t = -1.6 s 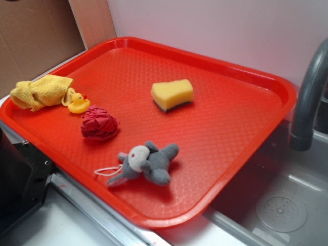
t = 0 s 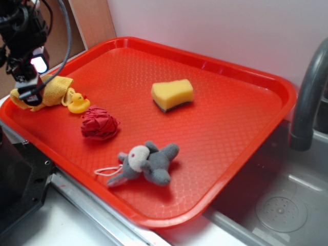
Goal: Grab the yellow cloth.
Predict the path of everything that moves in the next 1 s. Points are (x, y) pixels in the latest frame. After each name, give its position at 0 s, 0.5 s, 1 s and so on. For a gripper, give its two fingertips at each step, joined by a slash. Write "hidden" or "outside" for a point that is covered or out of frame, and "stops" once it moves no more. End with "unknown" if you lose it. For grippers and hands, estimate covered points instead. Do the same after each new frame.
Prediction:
robot's right gripper: (44, 73)/(41, 97) (46, 89)/(43, 115) (44, 89)/(42, 110)

